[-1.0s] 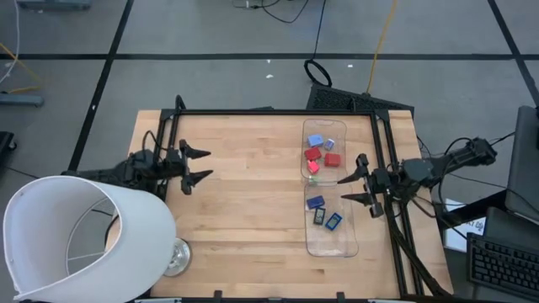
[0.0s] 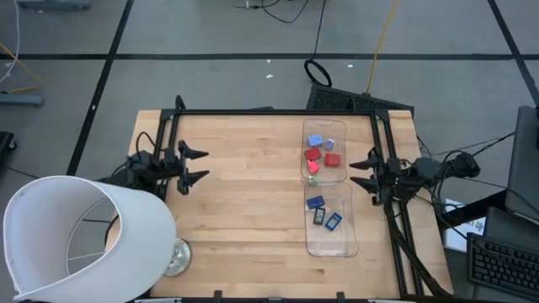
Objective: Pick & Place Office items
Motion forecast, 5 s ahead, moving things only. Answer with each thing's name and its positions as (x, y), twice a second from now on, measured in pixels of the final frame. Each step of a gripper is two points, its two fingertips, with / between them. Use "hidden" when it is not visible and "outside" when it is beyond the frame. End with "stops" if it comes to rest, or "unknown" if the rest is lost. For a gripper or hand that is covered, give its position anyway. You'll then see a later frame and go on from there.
robot's right gripper: (352, 177)/(351, 166) (346, 171)/(347, 161) (340, 176)/(341, 165) (342, 176)/(342, 166) (339, 180)/(340, 169) stops

